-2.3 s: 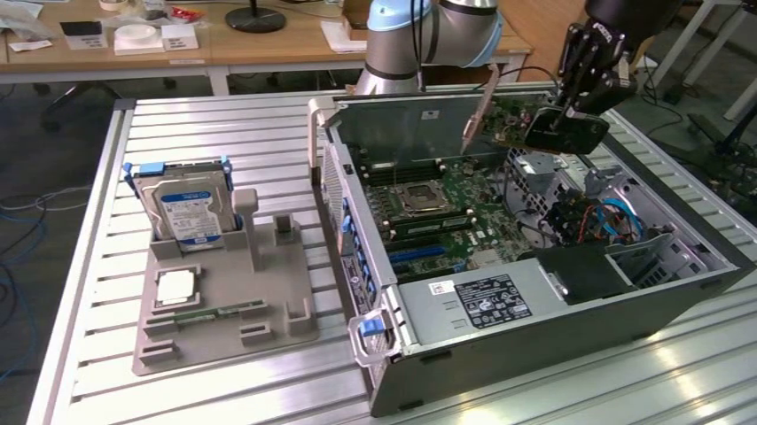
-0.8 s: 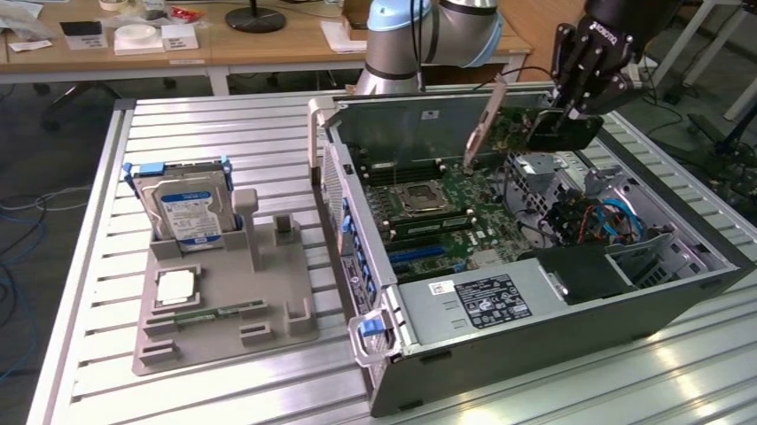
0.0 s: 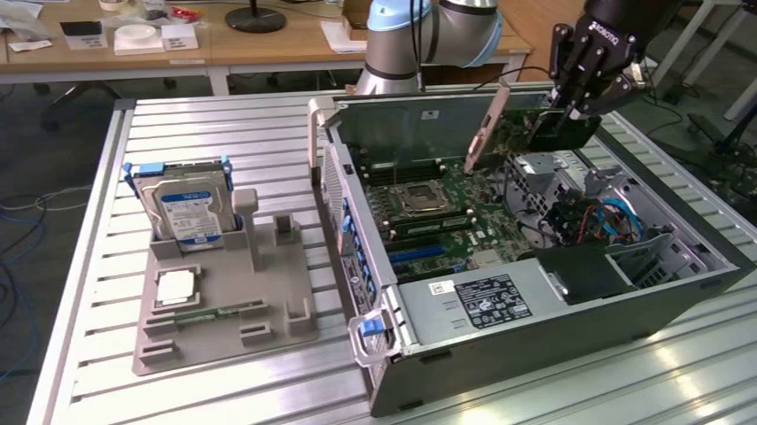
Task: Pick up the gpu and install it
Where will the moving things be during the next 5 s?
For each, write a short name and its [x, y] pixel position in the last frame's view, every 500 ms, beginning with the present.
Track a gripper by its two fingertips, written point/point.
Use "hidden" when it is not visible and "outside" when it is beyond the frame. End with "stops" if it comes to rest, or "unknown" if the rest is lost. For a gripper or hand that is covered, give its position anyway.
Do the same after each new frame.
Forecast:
graphics card: [533, 129] [533, 130] [532, 131] [530, 131] [529, 131] [526, 131] [521, 132] stops
gripper: [552, 121]/[560, 130] [553, 122]/[561, 130] [551, 123]/[559, 131] [547, 123]/[554, 132] [547, 123]/[554, 132] [543, 123]/[551, 132] [538, 124]/[546, 133] stops

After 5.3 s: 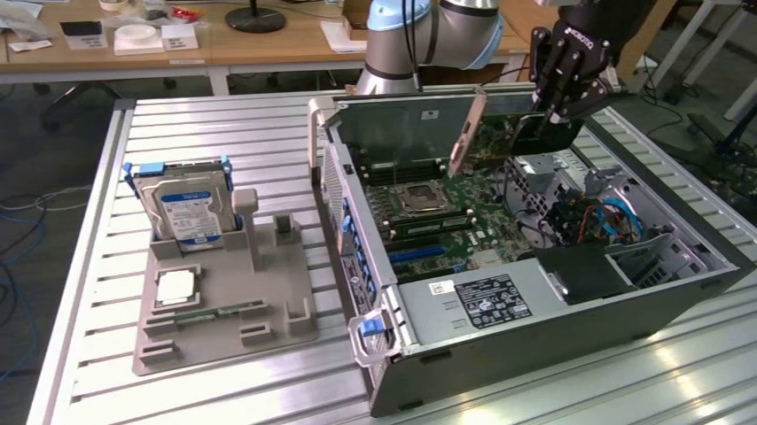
graphics card: [516, 133] [514, 134] [512, 135] [509, 136] [507, 137] [505, 139] [502, 142] [499, 145] [497, 148] [494, 150] [492, 153]
gripper: [535, 124]/[542, 133] [531, 125]/[539, 134] [531, 125]/[539, 134] [527, 126]/[535, 135] [526, 126]/[533, 135] [523, 130]/[530, 139] [518, 135]/[525, 144] [518, 136]/[525, 145] [515, 139]/[522, 148] [512, 141]/[519, 150] [510, 144]/[517, 153]

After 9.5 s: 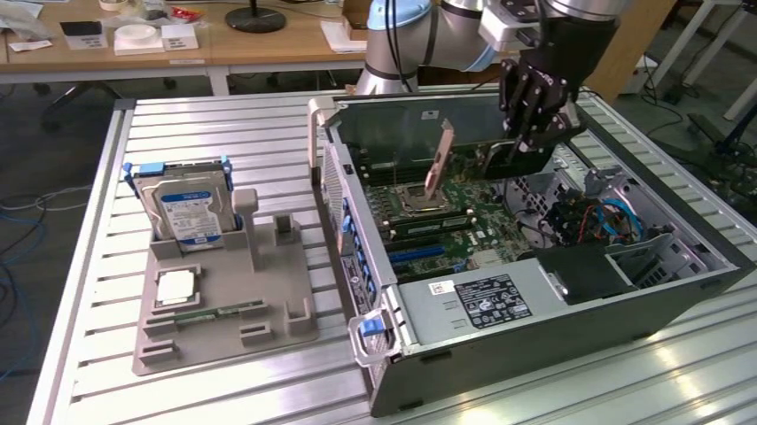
graphics card: [488, 161] [488, 161] [488, 161] [487, 164] [485, 166] [483, 168] [481, 171] [479, 173] [477, 174] stops
gripper: [506, 151]/[513, 160] [506, 152]/[512, 161] [506, 152]/[512, 161] [506, 152]/[512, 161] [504, 155]/[510, 164] [502, 158]/[508, 167] [499, 161]/[506, 170] [497, 163]/[504, 173] [495, 165]/[501, 174] stops

